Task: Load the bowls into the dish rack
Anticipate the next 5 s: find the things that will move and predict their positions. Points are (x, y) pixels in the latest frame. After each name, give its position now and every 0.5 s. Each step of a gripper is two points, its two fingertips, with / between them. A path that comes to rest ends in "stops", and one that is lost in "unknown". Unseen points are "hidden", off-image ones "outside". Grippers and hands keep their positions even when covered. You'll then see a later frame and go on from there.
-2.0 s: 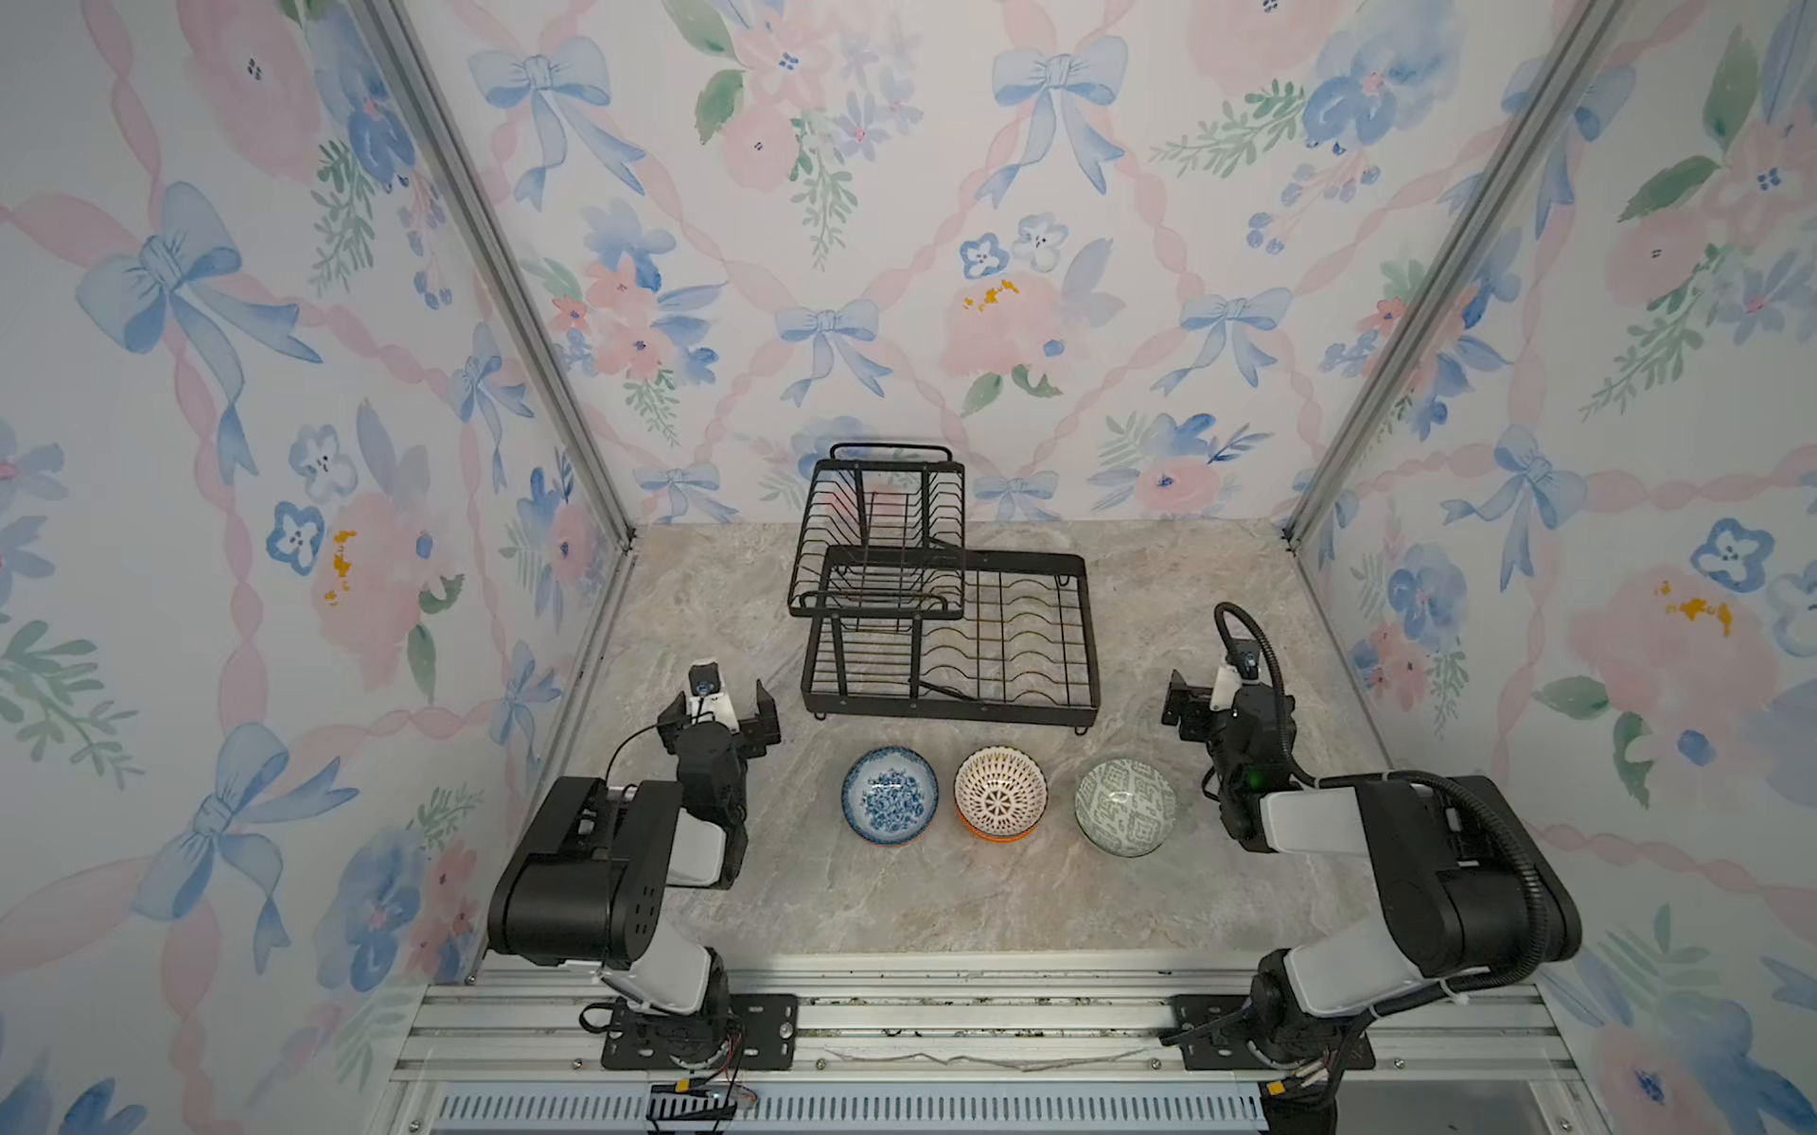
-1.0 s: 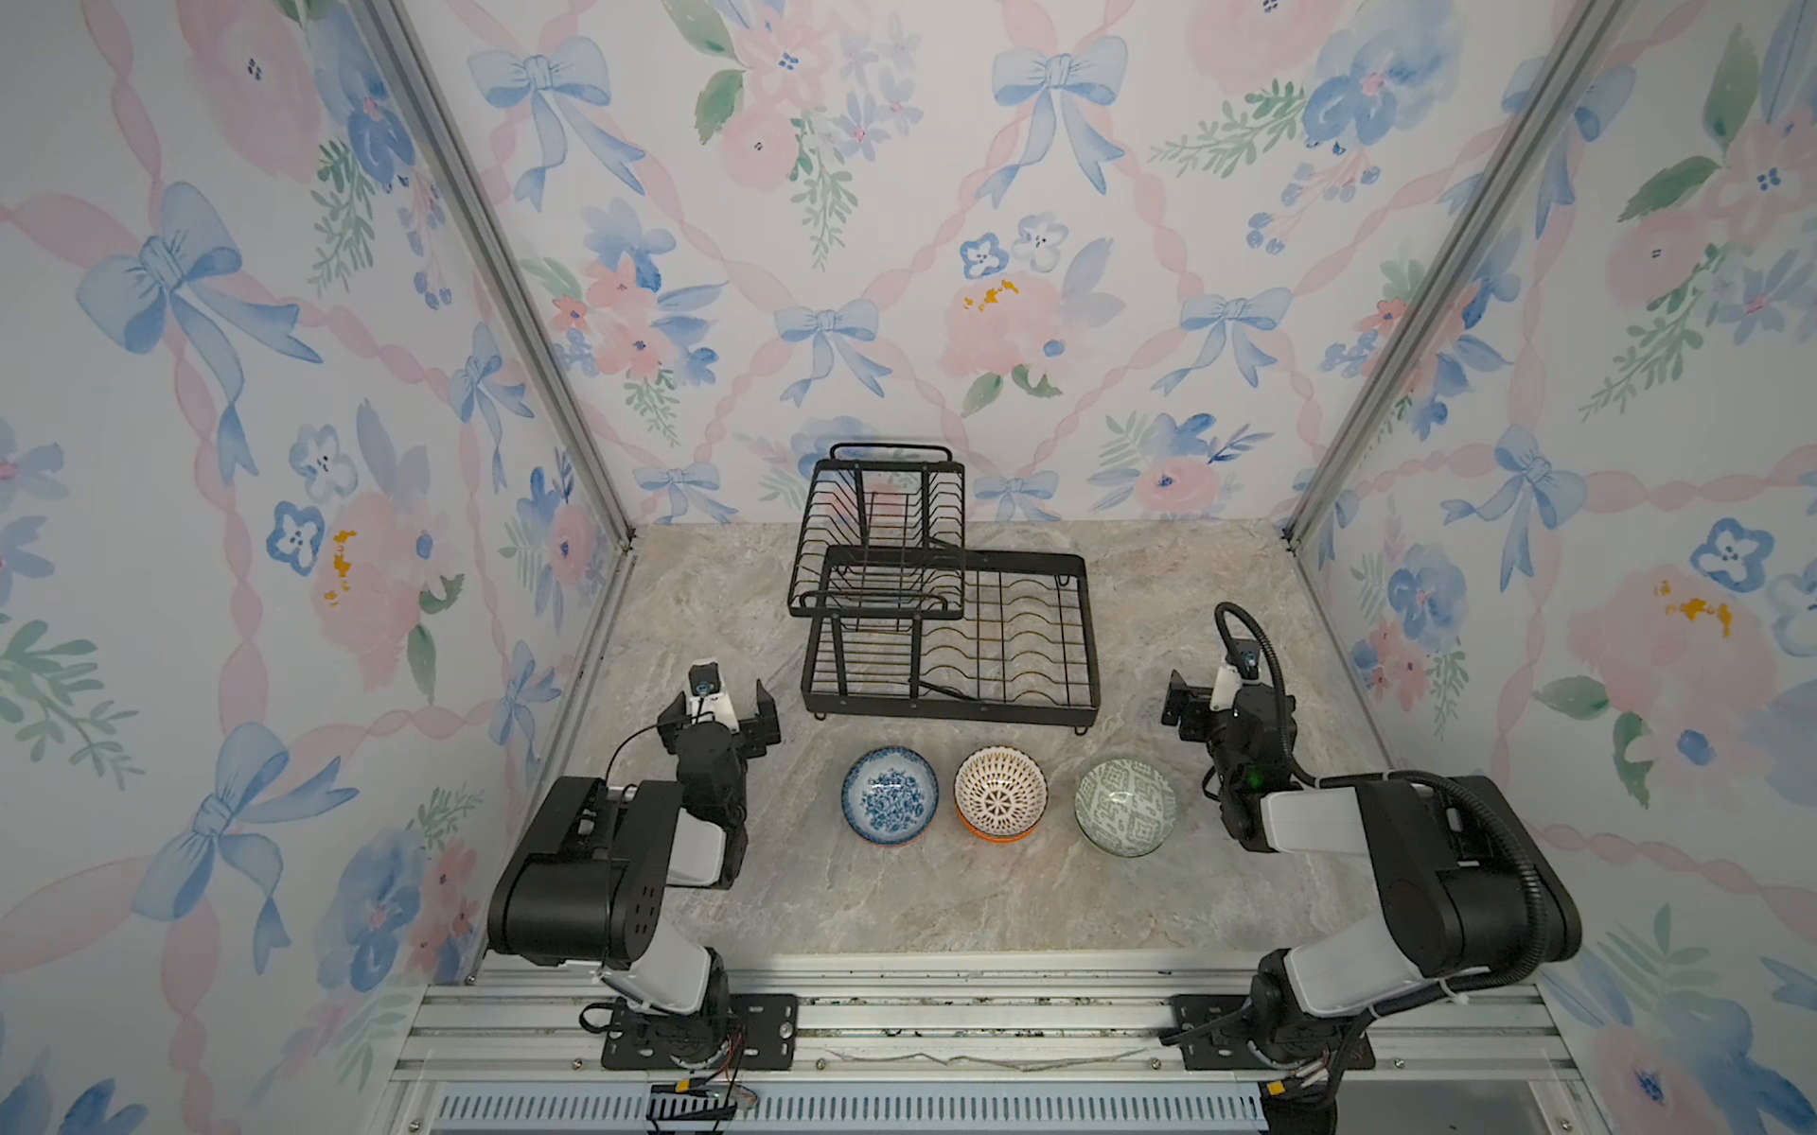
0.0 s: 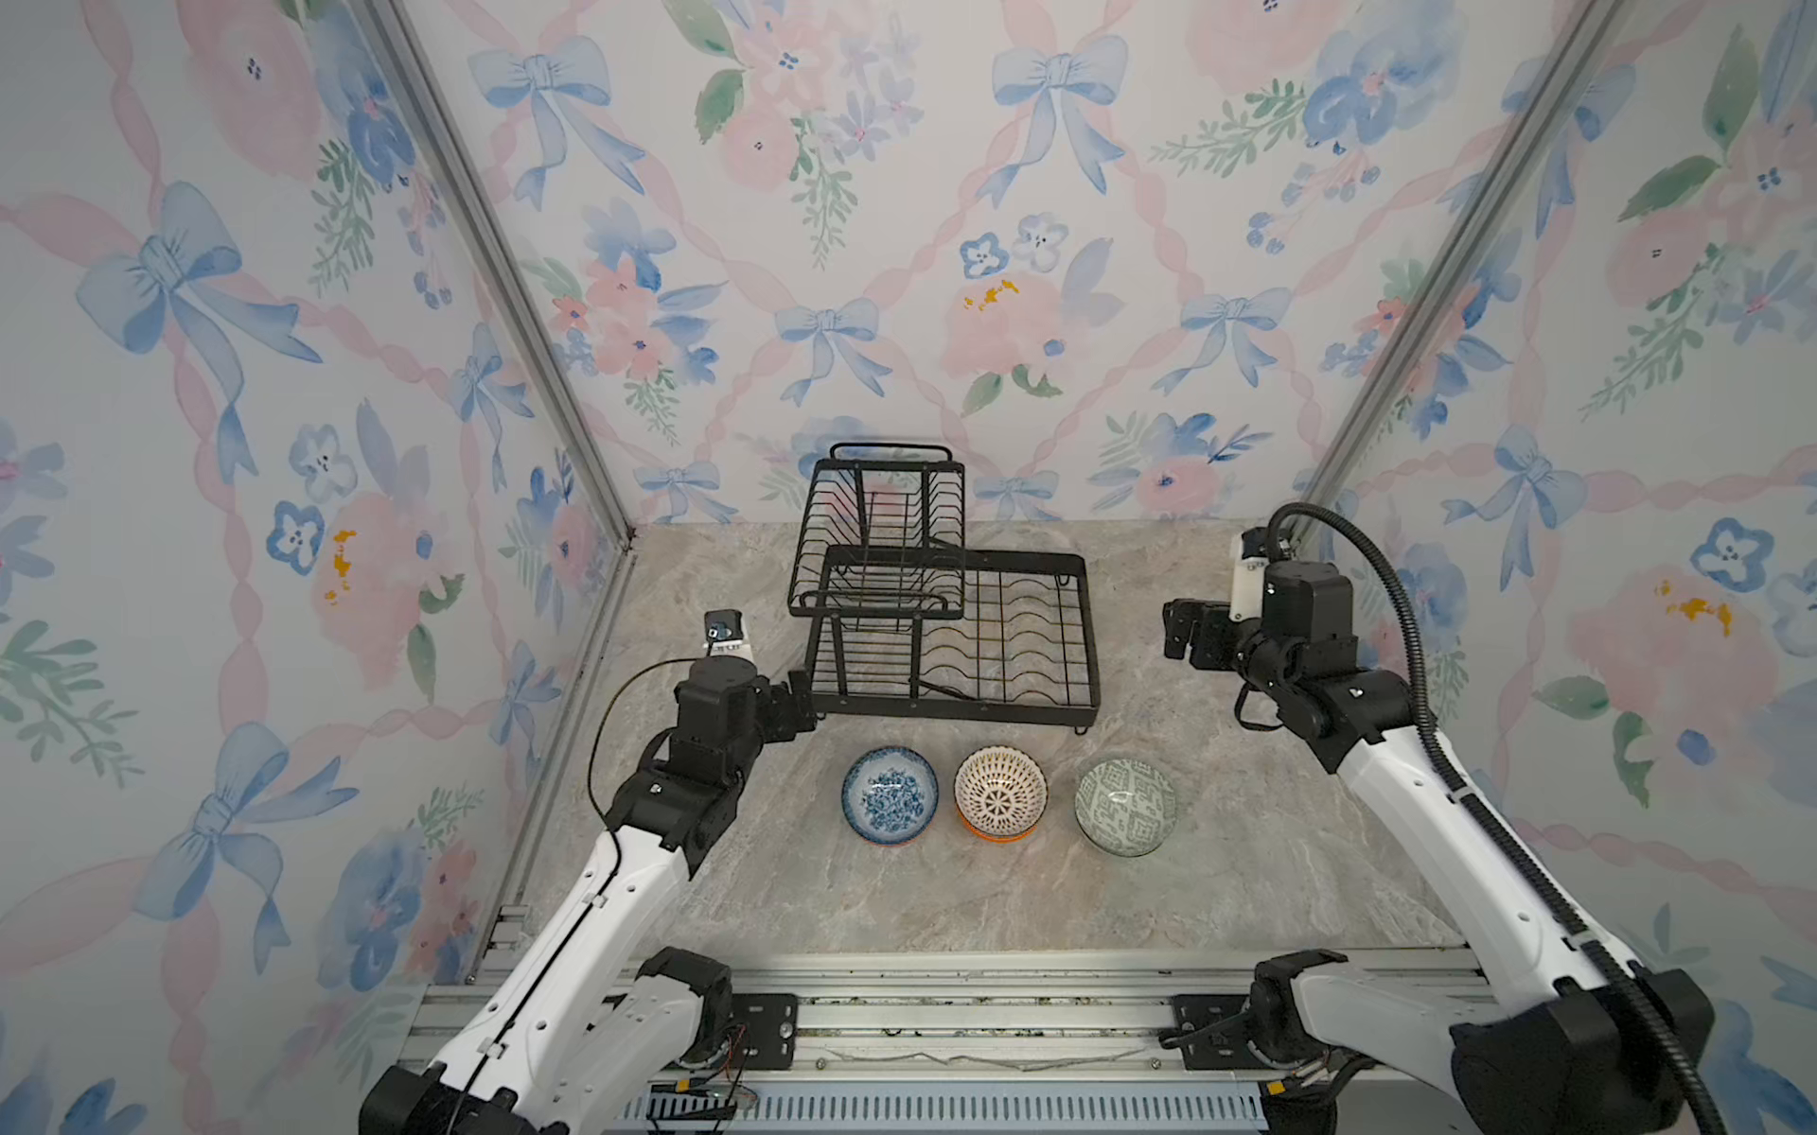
blue floral bowl: (889, 794) (889, 794) (889, 794) (892, 792) (896, 789) (893, 788) (888, 786) (884, 784) (886, 777) (891, 749) (926, 724)
left gripper: (798, 675)/(815, 715) (860, 726)/(860, 780) (857, 741)/(855, 792) (868, 759)/(861, 800) (870, 767)/(862, 800) (867, 769)/(858, 800) (863, 767)/(854, 799) (858, 766)/(850, 798) (857, 760)/(849, 794) (860, 741)/(852, 775) (889, 718)/(880, 752)
right gripper: (1167, 604)/(1167, 655) (1150, 647)/(1155, 698) (1144, 650)/(1150, 701) (1144, 650)/(1150, 701) (1143, 651)/(1149, 702) (1140, 653)/(1146, 704) (1137, 654)/(1145, 704) (1133, 655)/(1144, 704) (1127, 658)/(1141, 707) (1101, 667)/(1124, 715) (1039, 664)/(1076, 707)

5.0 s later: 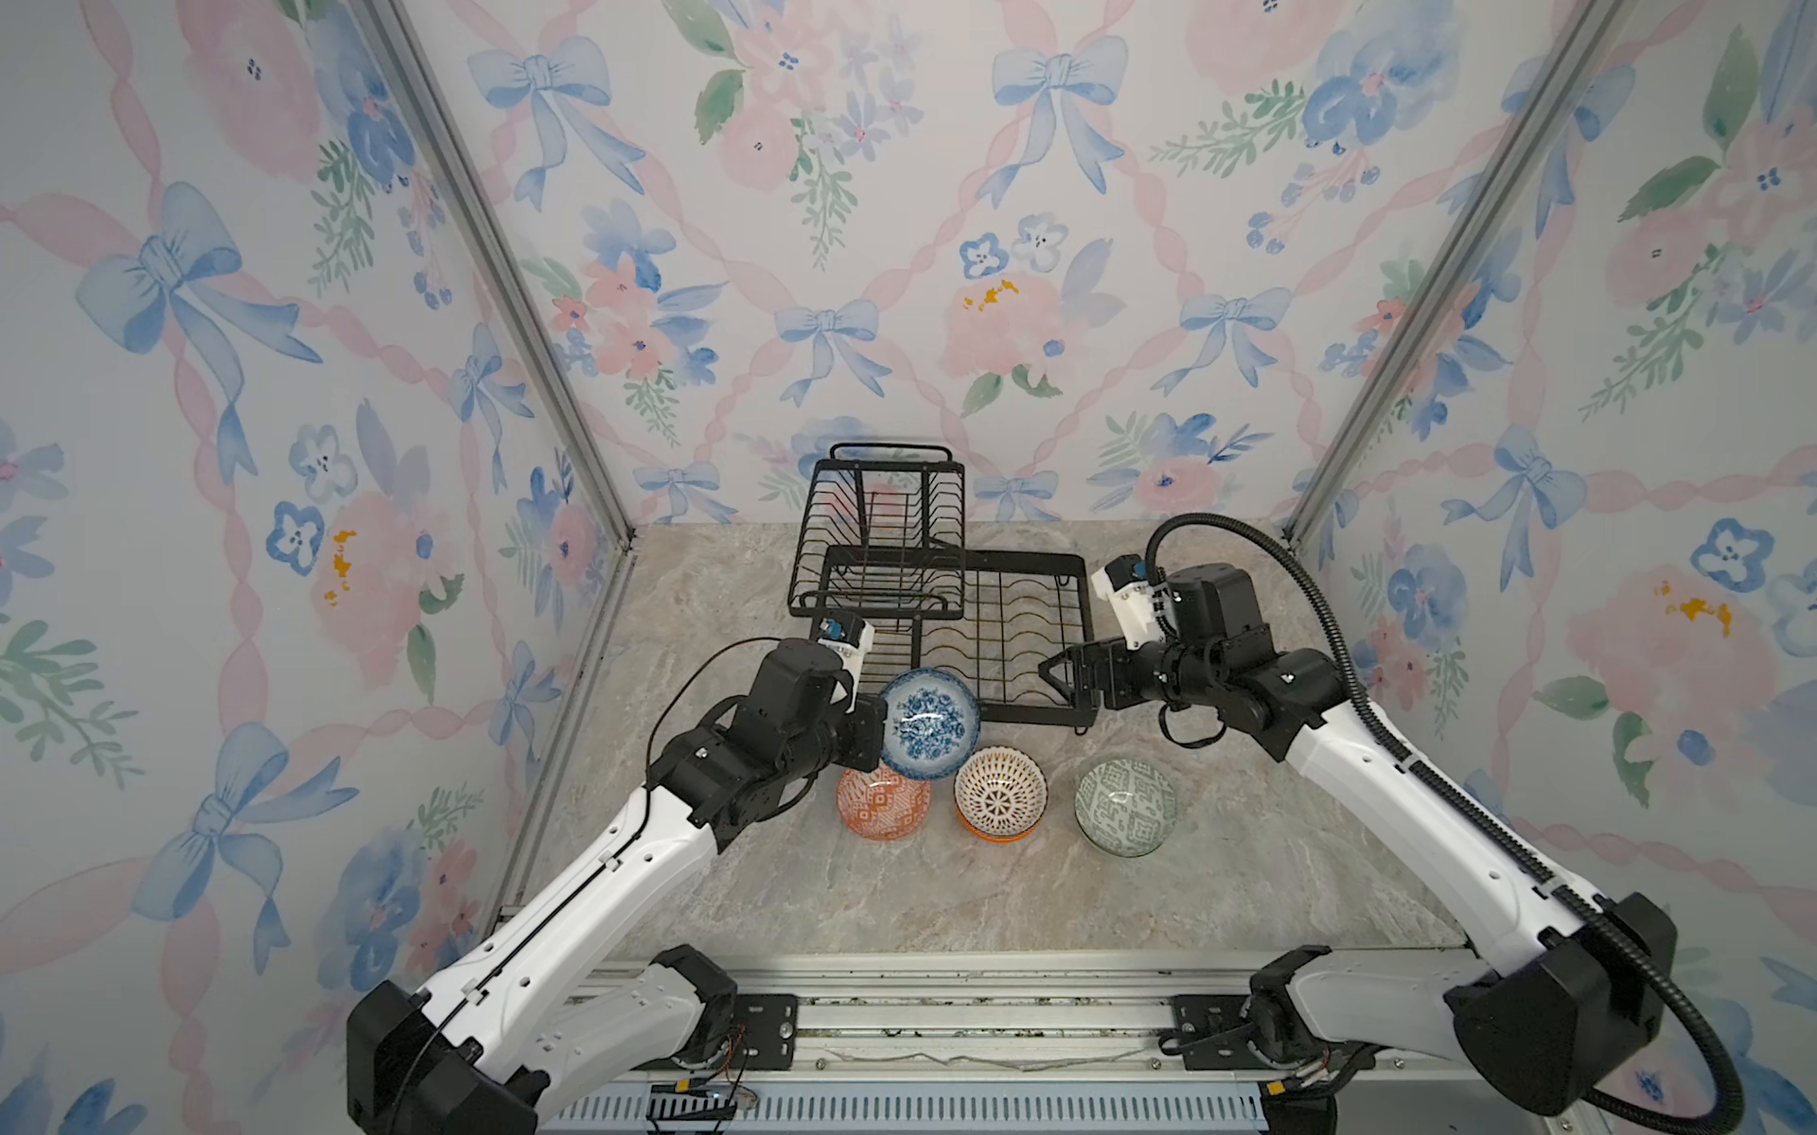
blue floral bowl: (926, 724) (988, 685) (1019, 646) (1042, 630) (1048, 613) (1033, 590) (1001, 599) (985, 580) (966, 571) stops
left gripper: (889, 718)/(880, 752) (955, 680)/(944, 716) (991, 644)/(977, 679) (1016, 627)/(1005, 664) (1016, 604)/(1002, 661) (829, 624)/(829, 672) (796, 626)/(802, 680) stops
right gripper: (1039, 664)/(1076, 707) (1039, 645)/(1080, 693) (1053, 636)/(1085, 680) (1070, 627)/(1087, 653) (1073, 604)/(1085, 633) (1056, 587)/(1065, 613) (1019, 598)/(1028, 618) (998, 582)/(1007, 602) (978, 577)/(986, 596) stops

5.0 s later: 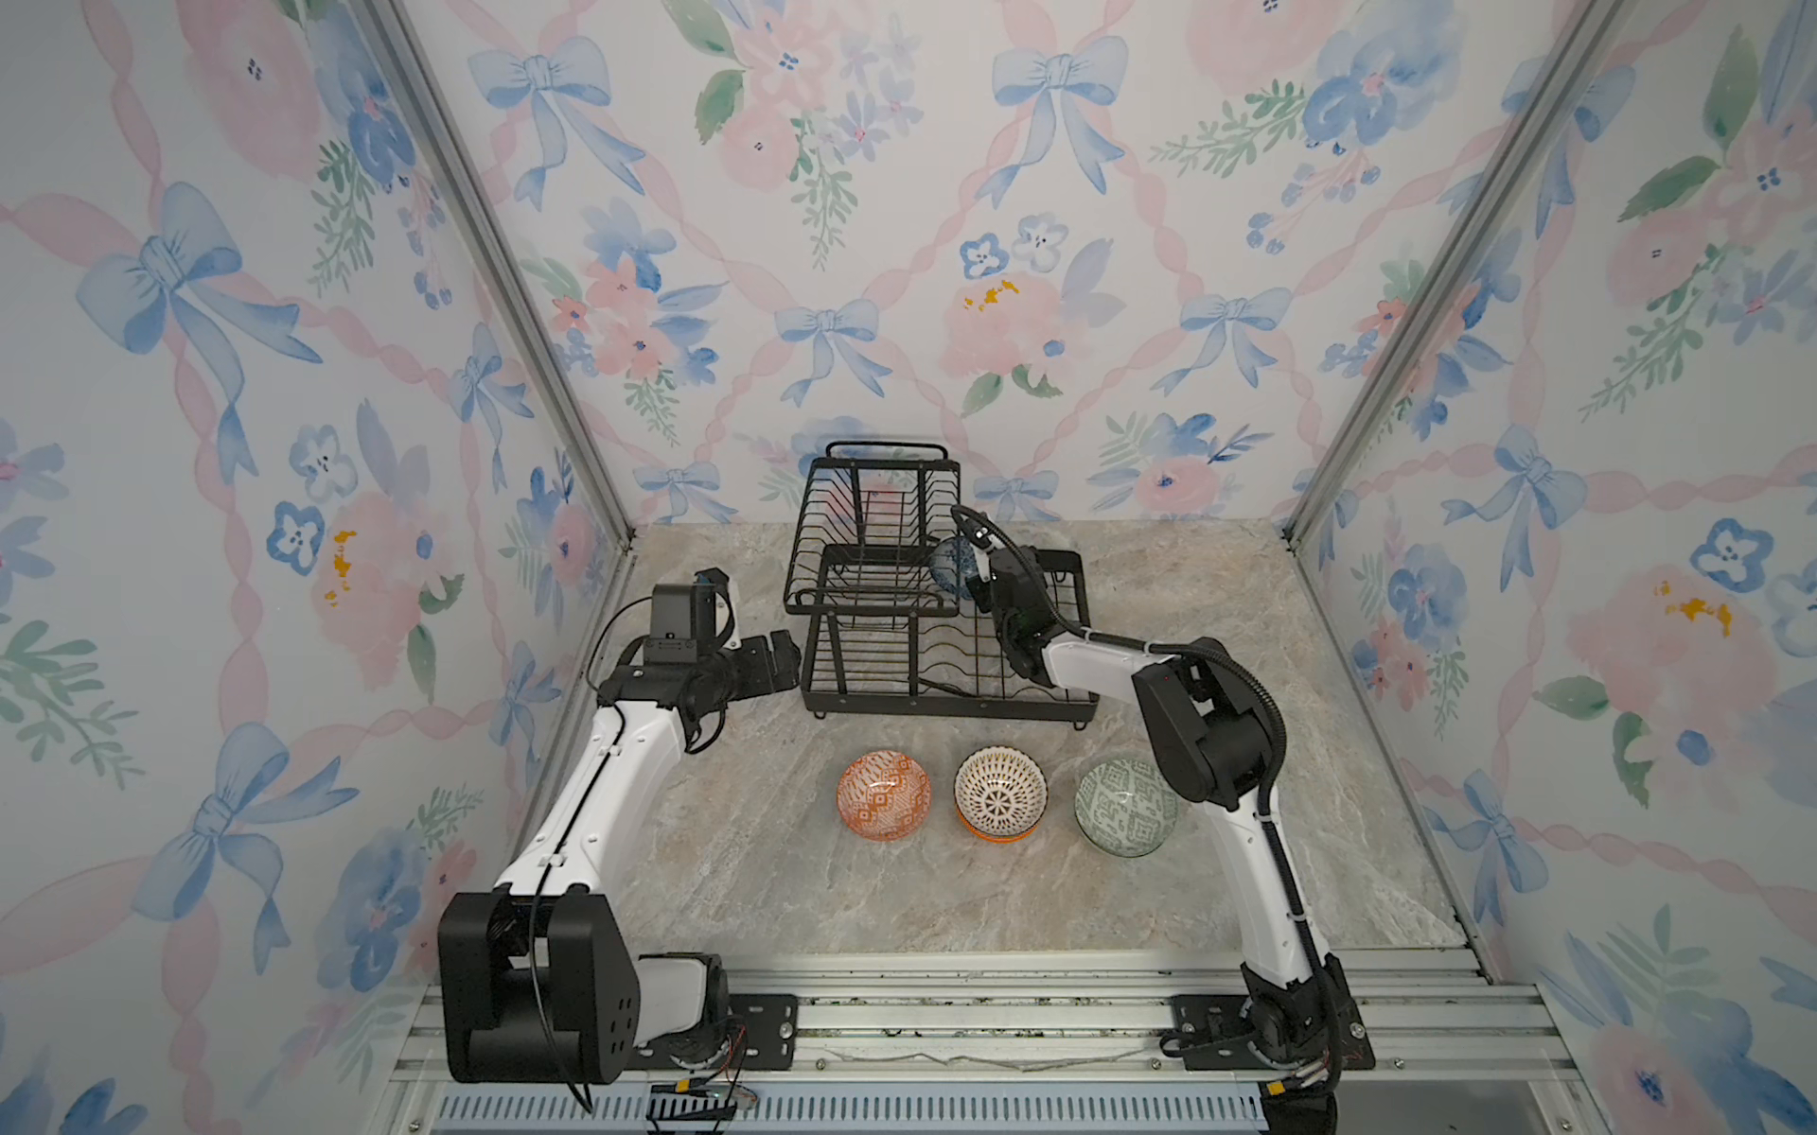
blue floral bowl: (957, 567) (954, 570) (945, 575) (939, 577) (927, 583) (917, 591) stops
left gripper: (789, 633)/(798, 684) (789, 633)/(798, 684) (789, 633)/(798, 684) (790, 633)/(798, 684) (792, 634)/(799, 685) (792, 636)/(801, 687) (792, 636)/(801, 687) (798, 636)/(806, 687) (806, 633)/(812, 687) (854, 665)/(853, 721) (905, 698)/(898, 753)
right gripper: (968, 576)/(977, 596) (962, 579)/(971, 599) (951, 584)/(959, 603) (945, 586)/(953, 606) (933, 592)/(941, 612) (923, 598)/(931, 619) (923, 596)/(931, 621) (943, 587)/(951, 621) (980, 596)/(997, 636) (1034, 599)/(1049, 648) (1074, 619)/(1089, 671)

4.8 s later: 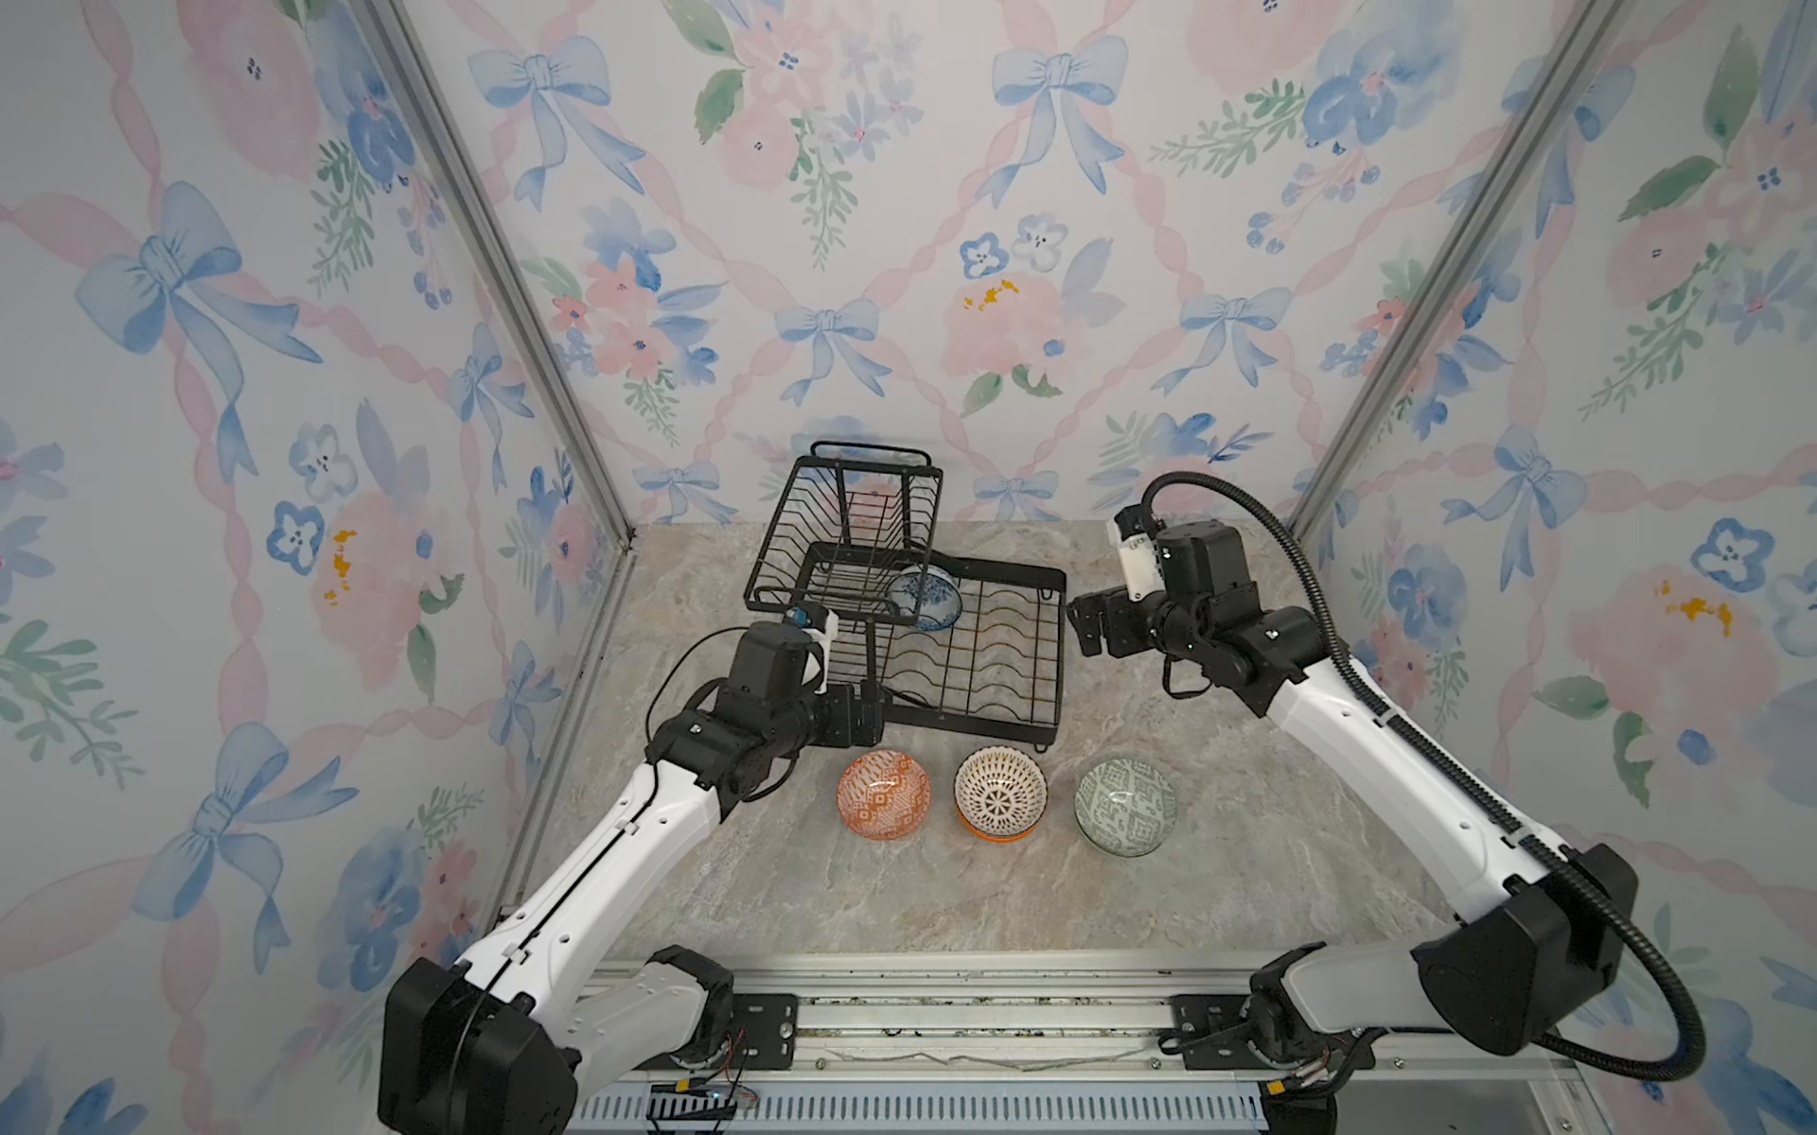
white bowl with brown lattice pattern: (999, 792) (999, 792) (999, 792) (1000, 791) (1008, 785) (1010, 775) (1017, 752) (1033, 712) (1048, 690) (1058, 690) (1052, 665)
left gripper: (886, 687)/(880, 743) (943, 721)/(934, 771) (988, 747)/(977, 794) (988, 753)/(977, 794) (991, 760)/(979, 791) (989, 753)/(978, 786) (993, 734)/(981, 769) (1007, 699)/(994, 733) (1021, 676)/(1009, 716) (1026, 671)/(1012, 728) (994, 681)/(981, 741)
right gripper: (1070, 602)/(1085, 655) (1082, 652)/(1098, 703) (1090, 690)/(1107, 738) (1090, 690)/(1107, 738) (1090, 689)/(1107, 738) (1088, 688)/(1105, 736) (1083, 685)/(1103, 734) (1072, 683)/(1096, 729) (1072, 680)/(1092, 720) (1086, 679)/(1097, 710) (1073, 658)/(1083, 684)

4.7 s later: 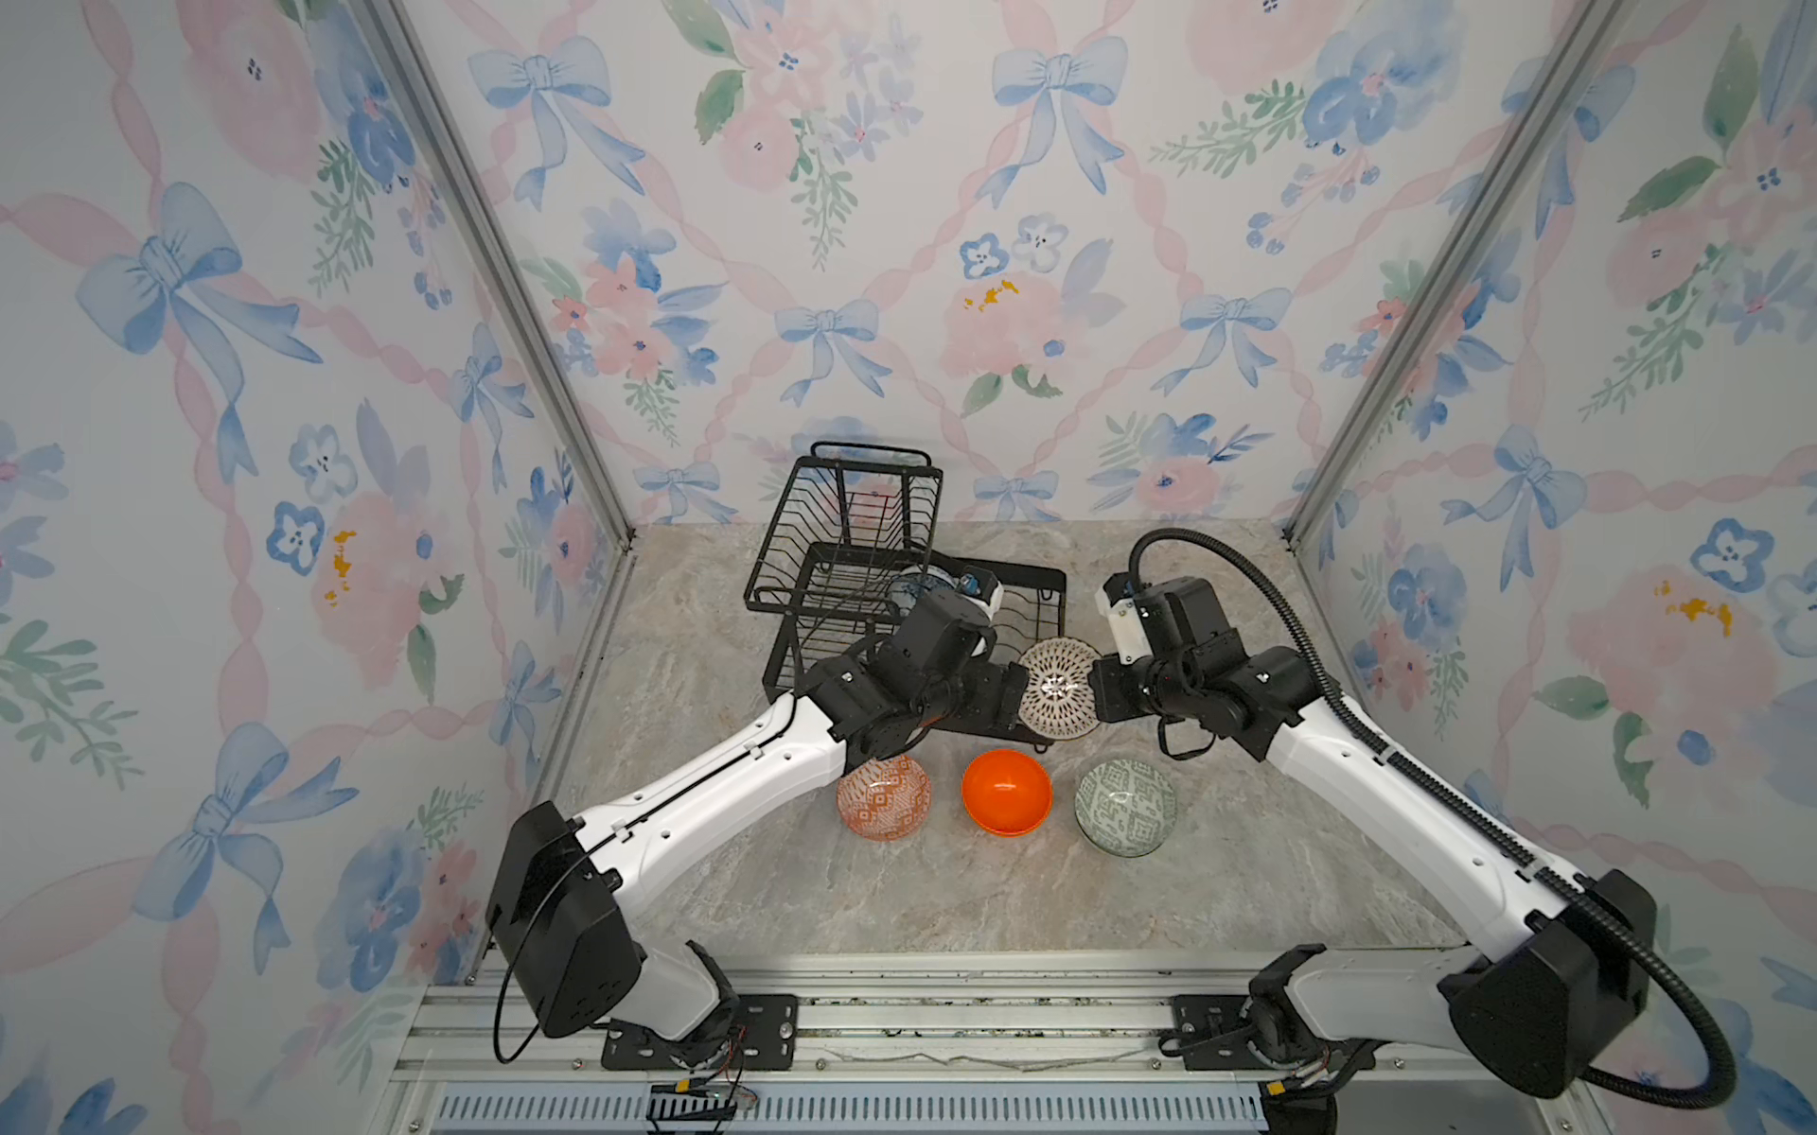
white bowl with brown lattice pattern: (1062, 690) (1047, 653) (1031, 617) (1021, 597) stops
left gripper: (1028, 670)/(1014, 732) (978, 686)/(966, 745) (927, 702)/(917, 758) (897, 712)/(888, 766) stops
right gripper: (1090, 678)/(1099, 707) (1065, 648)/(1075, 673) (1040, 617)/(1051, 639) (1022, 600)/(1033, 619) (1014, 603)/(1025, 621) stops

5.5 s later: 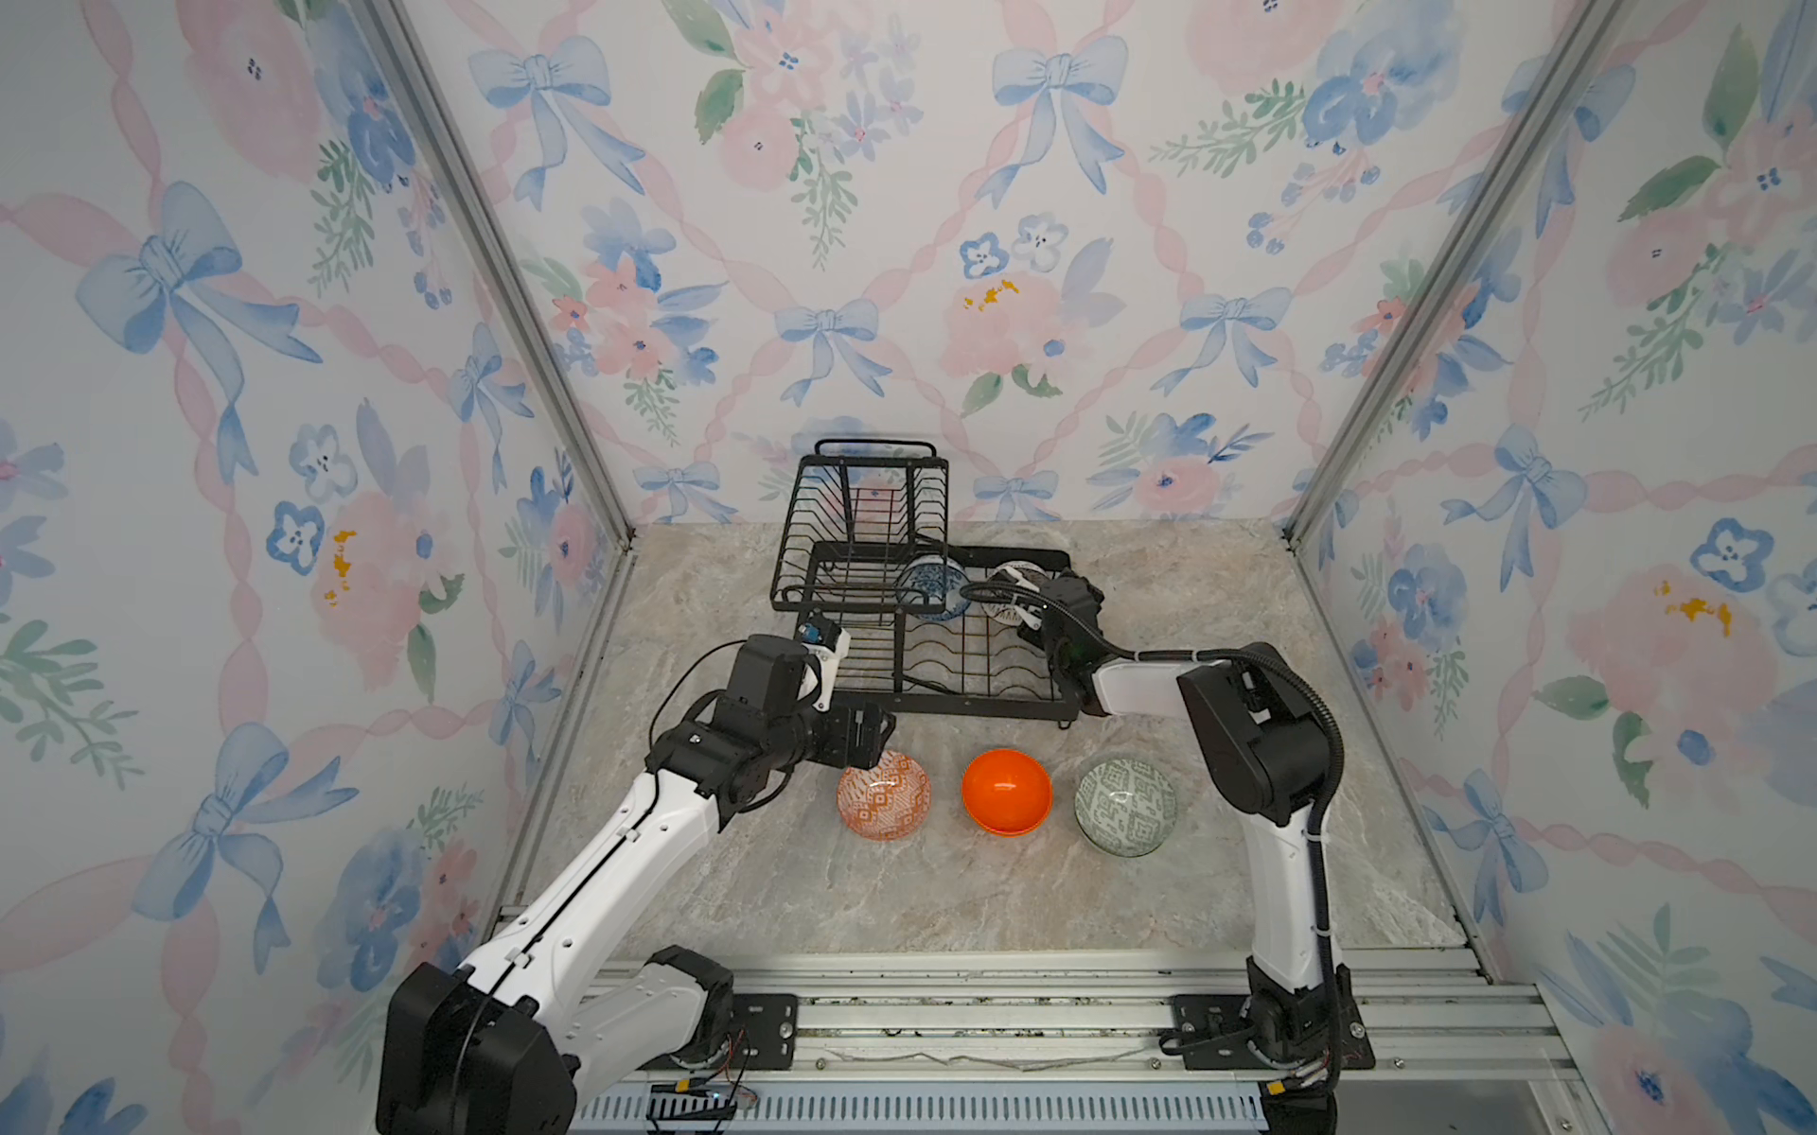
left gripper: (891, 715)/(877, 766) (890, 725)/(873, 779) (913, 740)/(893, 799) (1051, 721)/(1026, 775) (1119, 767)/(1084, 814) stops
right gripper: (1014, 607)/(1028, 633) (1028, 602)/(1048, 636) (1076, 602)/(1101, 646) (1156, 651)/(1159, 709) (1191, 680)/(1184, 738) stops

